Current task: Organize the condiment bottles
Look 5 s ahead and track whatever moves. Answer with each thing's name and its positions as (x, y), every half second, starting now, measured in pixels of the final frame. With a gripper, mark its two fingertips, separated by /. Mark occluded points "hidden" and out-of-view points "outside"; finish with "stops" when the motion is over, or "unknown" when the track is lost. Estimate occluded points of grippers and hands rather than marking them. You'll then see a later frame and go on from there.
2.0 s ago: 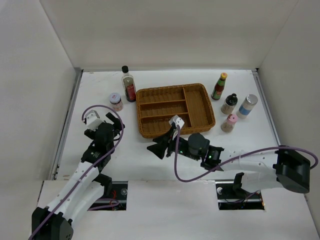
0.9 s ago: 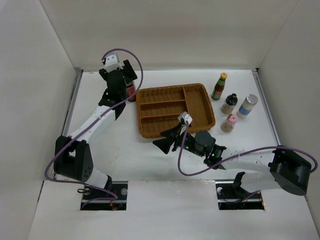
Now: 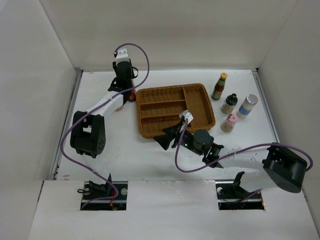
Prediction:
clear bottle with black cap and red label: (129, 85) (127, 83) (134, 76) (145, 83) (147, 86) stops
short jar with white lid: (116, 101) (116, 101) (116, 101) hidden hidden (116, 101) (116, 101) hidden hidden hidden (129, 106)
robot's left gripper: (122, 70)/(127, 69) (121, 67)/(126, 66) (126, 57)/(132, 56) (139, 63)/(144, 62) (143, 71)/(148, 71) (140, 71)/(152, 70) (127, 72)/(144, 70) (106, 100)/(121, 94) (105, 100)/(120, 94) (108, 99)/(118, 95) (117, 99)/(128, 96)
robot's right gripper: (154, 137)/(162, 130) (154, 136)/(162, 129) (157, 132)/(165, 127) (160, 130)/(169, 125) (161, 129)/(169, 124) (161, 128)/(170, 123) (162, 128)/(171, 123) (165, 125)/(172, 121) (164, 125)/(173, 121) stops

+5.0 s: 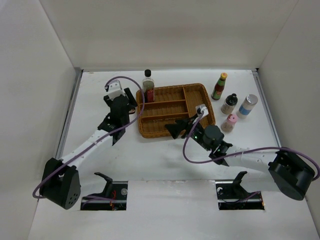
short jar with white lid: (129, 106) hidden hidden hidden (153, 107) stops
sauce bottle with yellow cap: (219, 87) (219, 87) (219, 87) (219, 87) (219, 87) (219, 87) (219, 86) (220, 84) (194, 80) (176, 85) (176, 88)
robot's left gripper: (119, 99)/(130, 95) (137, 99)/(148, 97) (145, 104)/(155, 103) (144, 102)/(161, 101) (125, 114)/(142, 108) (122, 119)/(138, 113) stops
robot's right gripper: (165, 124)/(175, 120) (166, 123)/(175, 119) (165, 124)/(175, 120) (168, 122)/(177, 119) (183, 94)/(188, 94) (220, 69)/(235, 74) (219, 78)/(228, 81) (221, 74)/(228, 76) (192, 67)/(200, 67) (173, 76)/(180, 75) (173, 83)/(181, 82)

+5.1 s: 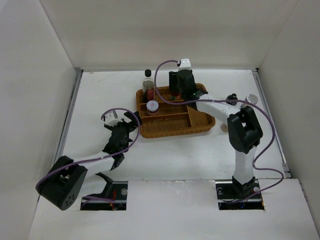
spice jar with black lid: (230, 104) (230, 104) (230, 104) (230, 104) (224, 99) (208, 85) (196, 89) (194, 90) stops
robot's right gripper: (171, 82)/(182, 81) (196, 72)/(212, 74) (226, 89)/(240, 95) (226, 94)/(240, 100) (226, 93)/(236, 98) (203, 73)/(214, 76) (194, 82)/(205, 84) (192, 84)/(202, 86) (192, 81)/(205, 84) (234, 81)/(249, 89) (244, 96)/(259, 104)

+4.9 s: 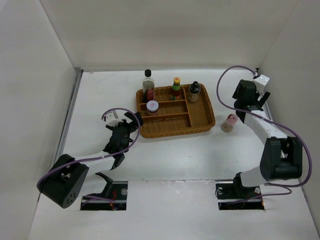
shaker with silver lid and blue label: hidden (247, 106) hidden (203, 95) (198, 98) stops
spice jar with pink lid: (229, 123) (229, 123) (229, 123) (229, 123) (229, 123) hidden (229, 123) (221, 113) (199, 115) stops
robot's left gripper: (125, 119)/(139, 112) (126, 120)/(140, 113) (126, 120)/(140, 113) (125, 119)/(138, 112) (125, 119)/(138, 112) (125, 119)/(138, 112) (126, 119)/(139, 113) (126, 119)/(139, 112) (124, 119)/(137, 112) (120, 121)/(133, 113) (111, 123)/(125, 113)
robot's right gripper: (244, 93)/(259, 101) (244, 96)/(257, 103) (237, 86)/(248, 91) (200, 90)/(211, 92) (192, 92)/(206, 93) (219, 94)/(235, 100) (227, 113)/(241, 121) (221, 105)/(230, 109) (197, 110)/(206, 111) (193, 104)/(210, 107) (234, 111)/(242, 124)

